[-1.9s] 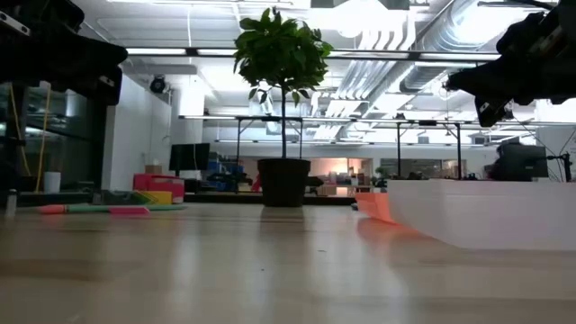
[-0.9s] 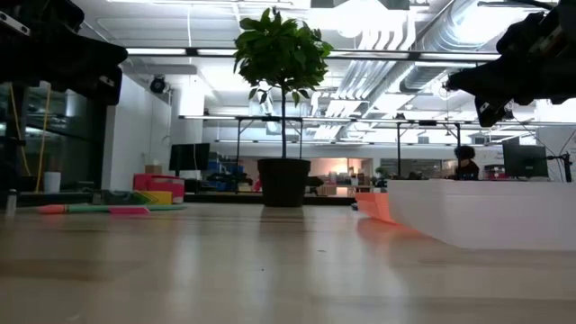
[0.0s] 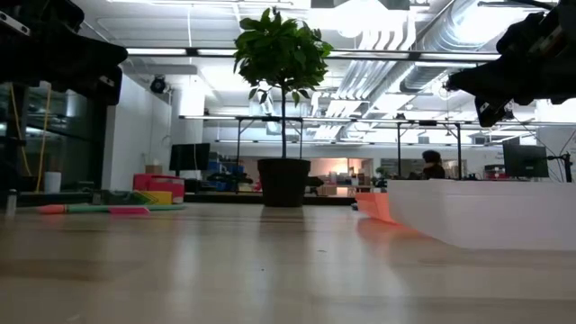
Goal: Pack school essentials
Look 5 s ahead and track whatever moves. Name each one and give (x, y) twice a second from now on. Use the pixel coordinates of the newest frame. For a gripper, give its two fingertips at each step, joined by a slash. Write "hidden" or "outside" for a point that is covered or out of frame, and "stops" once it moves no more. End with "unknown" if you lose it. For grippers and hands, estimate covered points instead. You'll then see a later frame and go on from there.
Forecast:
robot's right gripper: (450, 83)/(450, 83) (450, 83)/(450, 83) (450, 83)/(450, 83) (450, 83)/(450, 83) (450, 83)/(450, 83) (450, 82)/(450, 82) (450, 83)/(449, 83) (447, 61)/(447, 61) outside (393, 37)/(394, 41) (357, 151)/(376, 159)

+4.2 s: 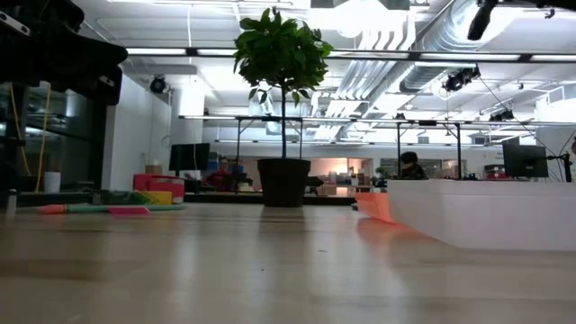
blue pen: (378, 206) (378, 206) (378, 206) (378, 206) (378, 201) (383, 174) (380, 130) (355, 65) hidden hidden (383, 32)
robot's left gripper: (124, 55)/(124, 55) (124, 55)/(124, 55) (124, 55)/(124, 55) (124, 55)/(124, 55) (124, 55)/(124, 55) (124, 55)/(124, 55) (124, 38)/(124, 38) (140, 14)/(140, 14) outside outside outside
robot's right gripper: outside (373, 86)/(381, 94) (361, 189)/(382, 194) (366, 209)/(379, 211) (379, 211)/(380, 211) (384, 163)/(384, 163) (396, 125)/(396, 125) (356, 70)/(357, 70) outside outside (471, 62)/(471, 62)

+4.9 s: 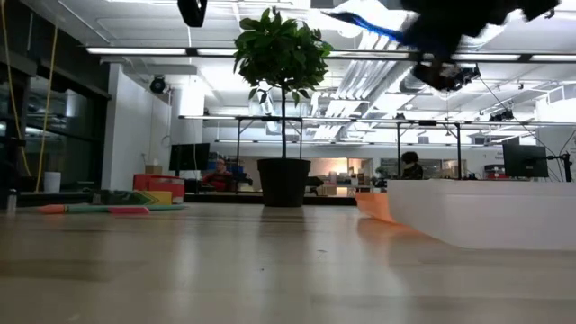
robot's left gripper: outside outside outside outside outside outside outside outside outside (118, 147)/(132, 144) (113, 189)/(127, 188)
robot's right gripper: (411, 42)/(411, 42) outside outside (545, 205)/(545, 205) (520, 204)/(518, 203) (518, 203)/(509, 202) (447, 80)/(438, 94) outside/(384, 24) outside/(382, 14) outside/(382, 21) (383, 0)/(383, 27)

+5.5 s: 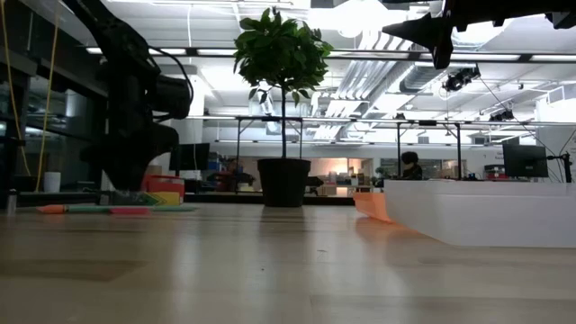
yellow and green crayon box: (140, 198) (141, 198) (163, 150) (189, 89) (221, 67) (250, 62) (267, 57) (279, 55) (305, 45) (383, 1) hidden
robot's left gripper: (123, 197)/(131, 195) (128, 192)/(128, 192) (151, 138)/(151, 138) (175, 90)/(175, 90) (205, 67)/(205, 67) (233, 64)/(233, 64) (249, 62)/(249, 62) (254, 60)/(254, 60) (229, 53)/(233, 43) outside outside
robot's right gripper: (383, 1)/(383, 27) (383, 5)/(383, 31) (383, 4)/(383, 30) (352, 26)/(357, 53) (284, 45)/(303, 75) (271, 27)/(286, 62) (273, 35)/(290, 69) (277, 44)/(284, 58) (309, 46)/(311, 51) outside outside

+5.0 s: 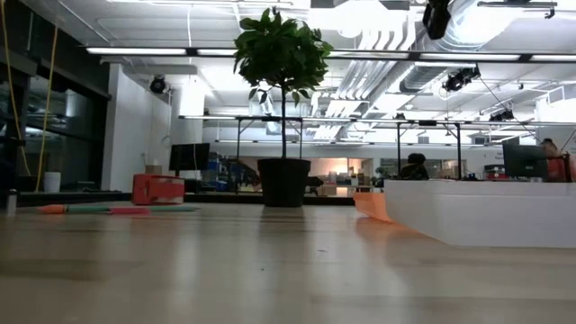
yellow and green crayon box: hidden (506, 72) (561, 128) (574, 163) (569, 163) (570, 168) (573, 179) (574, 181) (569, 180) (560, 177) (553, 176)
translucent white plastic box: (491, 212) (491, 212) (491, 212) (492, 213) (492, 213) (493, 213) (495, 213) (492, 213) (483, 212) (475, 212) (468, 212)
orange plastic lid: (407, 207) (407, 207) (407, 207) (410, 207) (409, 207) (407, 207) (407, 207) (406, 207) (402, 207) (395, 207) (390, 207)
robot's right gripper: outside (500, 63)/(501, 71) outside outside outside (574, 146)/outside outside outside outside outside outside

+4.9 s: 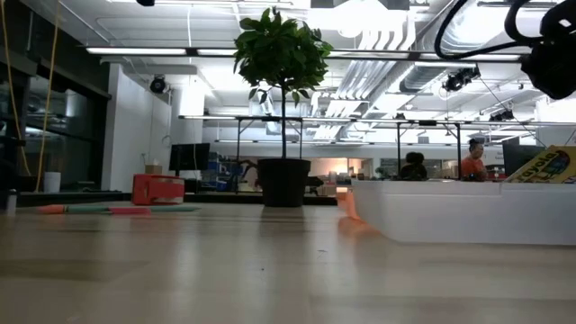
translucent white plastic box: (468, 212) (468, 212) (468, 212) (472, 210) (475, 210) (476, 210) (477, 211) (478, 212) (487, 211) (501, 211) (504, 211)
orange plastic lid: (390, 207) (390, 207) (390, 207) (391, 206) (393, 206) (393, 206) (398, 206) (407, 207) (415, 207) (425, 207) (427, 207)
robot's left gripper: outside (225, 80)/(225, 79) (294, 178)/(294, 178) (371, 199)/(371, 199) (375, 195)/(375, 195) (374, 196)/(374, 196) (373, 196)/(373, 196) (373, 196)/(373, 196) (373, 193)/(373, 193) (378, 188)/(378, 188) (328, 5)/(328, 5)
robot's right gripper: outside outside outside outside outside outside (546, 173)/(546, 173) (502, 130)/(502, 130) (488, 184)/(488, 184) (525, 174)/(525, 174) (447, 70)/(447, 70)

